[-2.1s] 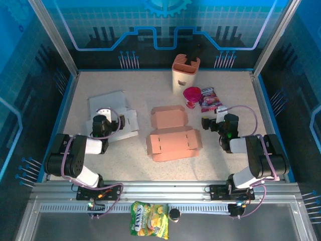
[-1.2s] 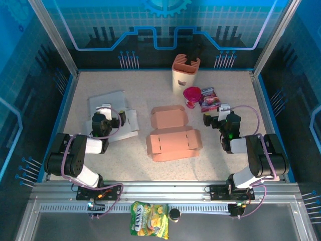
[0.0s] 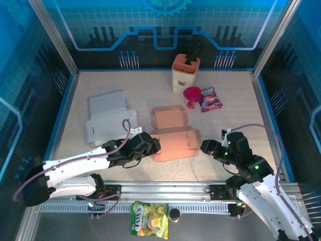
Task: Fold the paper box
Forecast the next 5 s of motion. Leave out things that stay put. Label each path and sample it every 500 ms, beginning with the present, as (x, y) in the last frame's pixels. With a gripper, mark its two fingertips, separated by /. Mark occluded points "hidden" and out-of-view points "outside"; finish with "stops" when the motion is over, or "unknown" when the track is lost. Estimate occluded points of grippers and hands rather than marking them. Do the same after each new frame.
pink paper box: (173, 135) (173, 135) (173, 135) (173, 134) (174, 132) (175, 131) (176, 130) (175, 129) (174, 128) stops
robot's left gripper: (145, 148)/(157, 144) (140, 144)/(150, 139) (145, 148)/(154, 144) (147, 149)/(155, 145) (148, 149)/(155, 146) (149, 148)/(156, 145) (150, 148)/(156, 145) (150, 148)/(157, 145) (150, 148)/(157, 145) (151, 139)/(164, 141) (157, 141)/(171, 151)
robot's right gripper: (201, 145)/(210, 150) (196, 149)/(201, 157) (193, 144)/(196, 151) (195, 140)/(197, 147) (195, 140)/(197, 144) (200, 138)/(203, 143) (200, 136)/(202, 142) (202, 134)/(202, 138) (202, 133)/(202, 134) (203, 117)/(203, 118) (202, 122)/(202, 122)

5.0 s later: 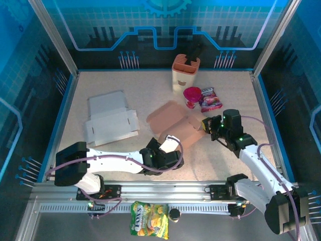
pink paper box: (176, 127) (176, 129) (177, 128) (178, 125) (179, 123) (179, 123) (178, 122) (177, 122) (176, 119) (177, 119) (182, 122)
robot's left gripper: (157, 141)/(171, 151) (171, 140)/(182, 156) (174, 139)/(179, 146) (177, 139)/(177, 139) (176, 131)/(176, 131) (177, 129)/(177, 130) (165, 121)/(178, 132) (153, 122)/(171, 132) (150, 123)/(158, 127) (158, 130)/(158, 130) (165, 134)/(165, 134)
robot's right gripper: (202, 122)/(202, 122) (202, 123)/(202, 123) (203, 122)/(203, 123) (204, 110)/(206, 118) (198, 112)/(203, 122) (189, 114)/(192, 120) (190, 115)/(190, 116) (190, 107)/(191, 107) (191, 107)/(191, 107) (190, 105)/(190, 105) (188, 104)/(189, 107)

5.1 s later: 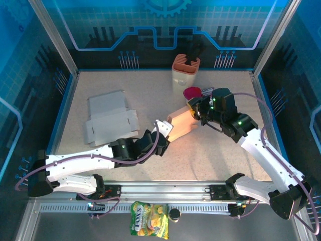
pink paper box: (183, 123) (189, 120) (191, 117) (192, 116) (197, 120) (192, 133) (190, 133) stops
robot's left gripper: (165, 134)/(166, 134) (168, 133)/(168, 133) (169, 133)/(169, 133) (167, 131)/(172, 135) (142, 122)/(157, 129) (136, 130)/(150, 132) (146, 139)/(155, 141) (156, 141)/(166, 146) (157, 141)/(165, 145) (158, 140)/(165, 145) (164, 138)/(169, 142)
robot's right gripper: (188, 103)/(189, 107) (188, 102)/(190, 108) (190, 102)/(191, 105) (190, 104)/(190, 104) (202, 112)/(202, 112) (184, 117)/(185, 117) (182, 118)/(182, 118) stops

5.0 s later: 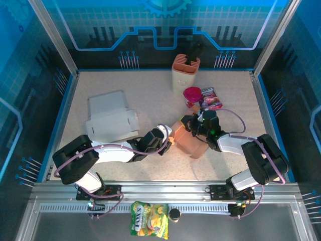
pink paper box: (190, 132) (191, 134) (191, 134) (191, 135) (191, 135) (191, 136) (190, 137) (185, 134) (180, 130) (177, 128) (176, 127)
robot's left gripper: (164, 138)/(169, 142) (168, 139)/(173, 143) (170, 139)/(174, 142) (168, 136)/(174, 140) (169, 135)/(174, 137) (170, 133)/(175, 134) (171, 131)/(171, 131) (166, 129)/(167, 129) (160, 124)/(160, 124) (159, 122)/(159, 122) (157, 119)/(158, 119)
robot's right gripper: (180, 120)/(180, 120) (181, 120)/(181, 120) (180, 120)/(180, 120) (181, 121)/(181, 121) (182, 121)/(182, 122) (183, 120)/(183, 120) (185, 119)/(185, 119) (180, 117)/(181, 126) (198, 111)/(203, 120) (205, 109)/(210, 112) (200, 108)/(205, 109)

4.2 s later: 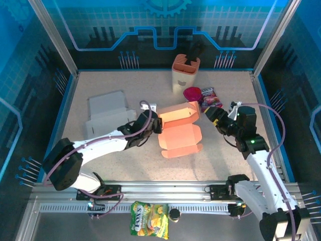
robot's right gripper: (206, 111)/(212, 118) (203, 108)/(208, 109) (196, 108)/(202, 109) (190, 108)/(195, 107) (185, 112)/(189, 110) (181, 112)/(186, 110) (183, 110)/(185, 109) (185, 107)/(186, 107) (186, 107)/(188, 107) (187, 109)/(187, 109) (188, 110)/(189, 110)

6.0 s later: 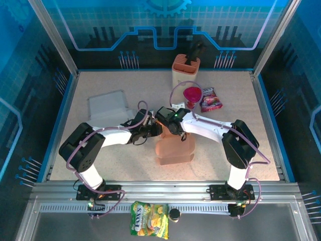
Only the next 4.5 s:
robot's left gripper: (159, 130)/(161, 129) (160, 132)/(163, 131) (162, 132)/(162, 132) (159, 132)/(161, 132) (156, 133)/(161, 132) (150, 135)/(160, 133) (150, 134)/(162, 132) (152, 131)/(161, 130) (153, 130)/(162, 130) (154, 125)/(166, 124)

